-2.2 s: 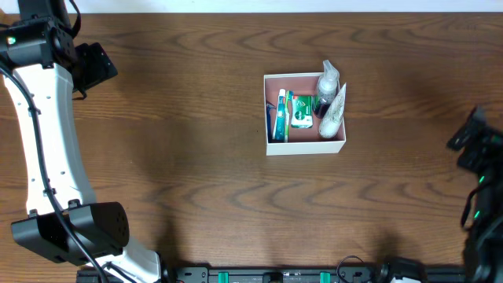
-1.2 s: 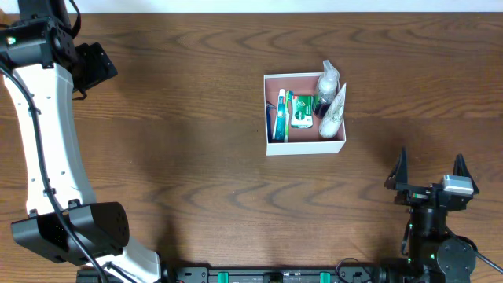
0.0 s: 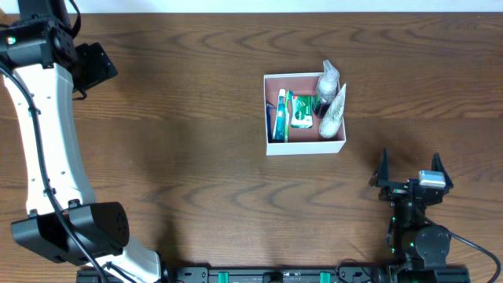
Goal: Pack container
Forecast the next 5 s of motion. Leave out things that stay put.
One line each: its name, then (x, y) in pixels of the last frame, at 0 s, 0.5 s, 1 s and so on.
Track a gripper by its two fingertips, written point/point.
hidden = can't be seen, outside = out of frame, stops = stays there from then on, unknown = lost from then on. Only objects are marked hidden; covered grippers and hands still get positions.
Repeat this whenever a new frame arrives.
robot's left gripper: (56, 92)/(100, 71) (56, 92)/(100, 71) (56, 92)/(100, 71) (56, 92)/(100, 71) (56, 92)/(100, 71) (56, 92)/(100, 71) (57, 96)/(101, 75) (60, 109)/(104, 88) (19, 85)/(69, 54) outside/(41, 21) (27, 103)/(69, 69)
robot's right gripper: (386, 150)/(433, 154) (379, 156)/(424, 158) stops

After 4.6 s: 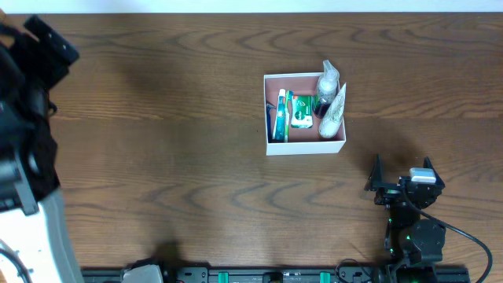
robot's left gripper: outside/(40, 26) (35, 111)/(76, 79) (74, 132)/(117, 111) (85, 158)/(126, 141) (96, 163)/(138, 149) (114, 164)/(155, 153) (117, 167)/(158, 157) stops

